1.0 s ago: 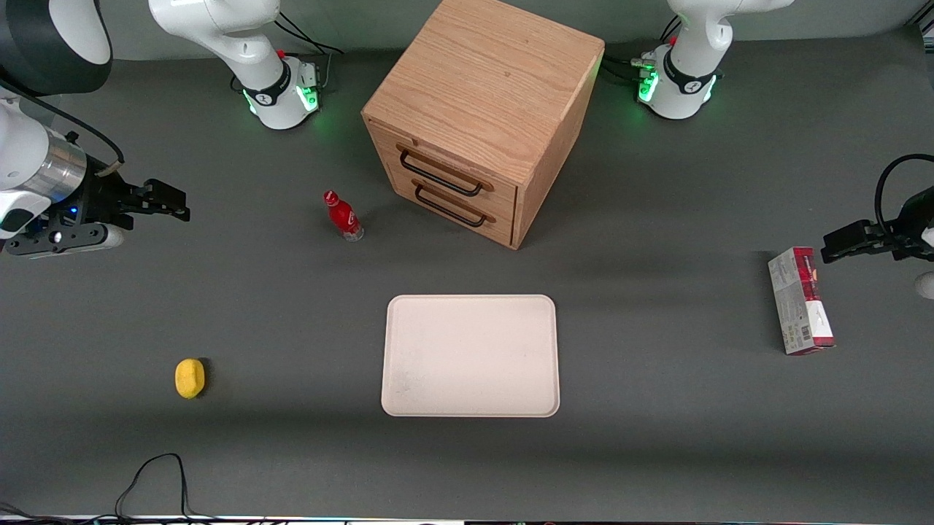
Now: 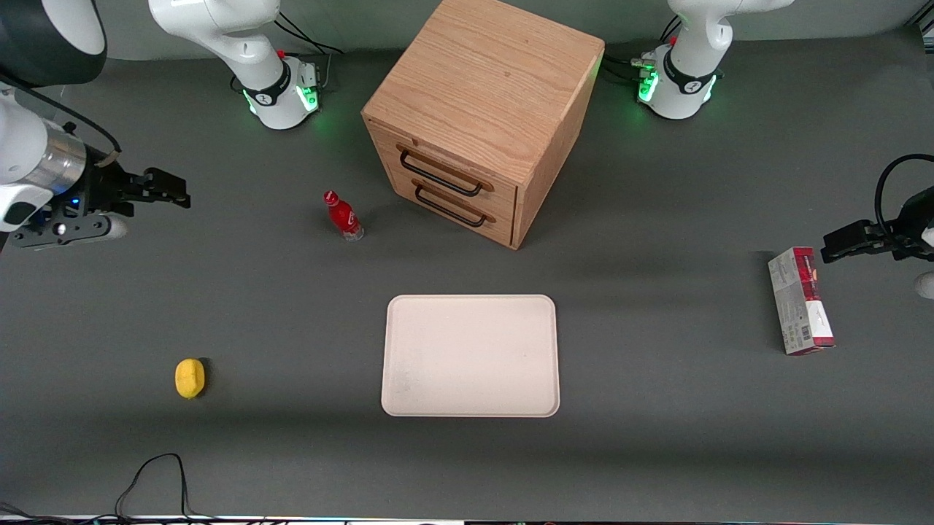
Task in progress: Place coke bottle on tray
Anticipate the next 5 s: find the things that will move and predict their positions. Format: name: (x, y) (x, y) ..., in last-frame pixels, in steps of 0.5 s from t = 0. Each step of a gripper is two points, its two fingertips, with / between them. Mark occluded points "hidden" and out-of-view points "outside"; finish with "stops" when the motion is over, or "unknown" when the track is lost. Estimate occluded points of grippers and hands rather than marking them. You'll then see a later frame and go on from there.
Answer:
red coke bottle: (344, 217) (344, 217) (344, 217) (344, 217) (344, 217) (344, 217) (344, 217) (344, 217) (315, 205) (268, 198) (296, 239)
gripper: (137, 210)/(189, 202) (227, 155)/(282, 150) (241, 160)/(293, 157) (287, 194)/(331, 190) (306, 201)/(346, 197) (312, 200)/(351, 196) (320, 201)/(346, 198) (327, 201)/(340, 200) (293, 183)/(307, 183) (194, 149)/(210, 147) (189, 179)/(207, 178)

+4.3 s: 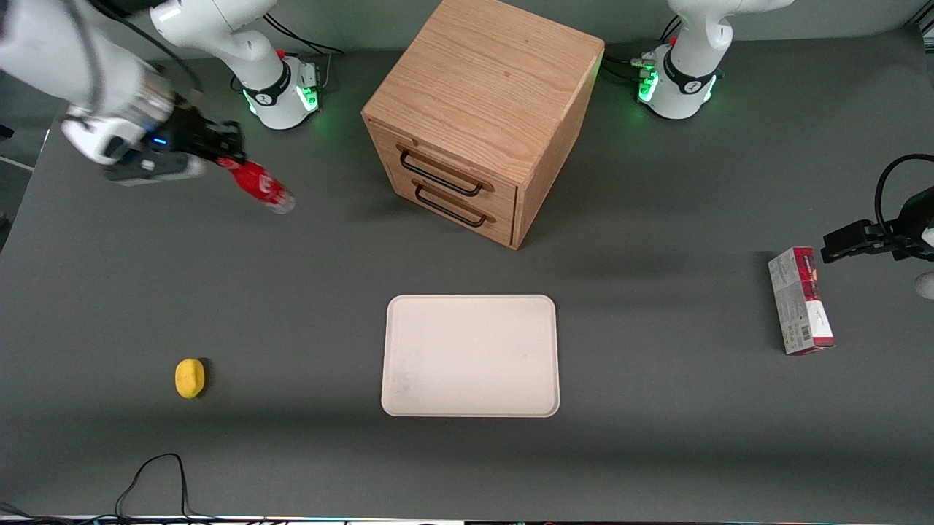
red coke bottle: (260, 185) (287, 226) (315, 267) (350, 311) (378, 356) (389, 378) stops
gripper: (222, 160)/(238, 158) (181, 164)/(199, 162) (242, 223)/(260, 224) (329, 295)/(345, 300) (361, 344)/(375, 348) (372, 361)/(385, 366) (375, 362)/(389, 367) (369, 357)/(404, 368) (361, 348)/(404, 362) (265, 290)/(312, 293) (193, 213)/(240, 209)

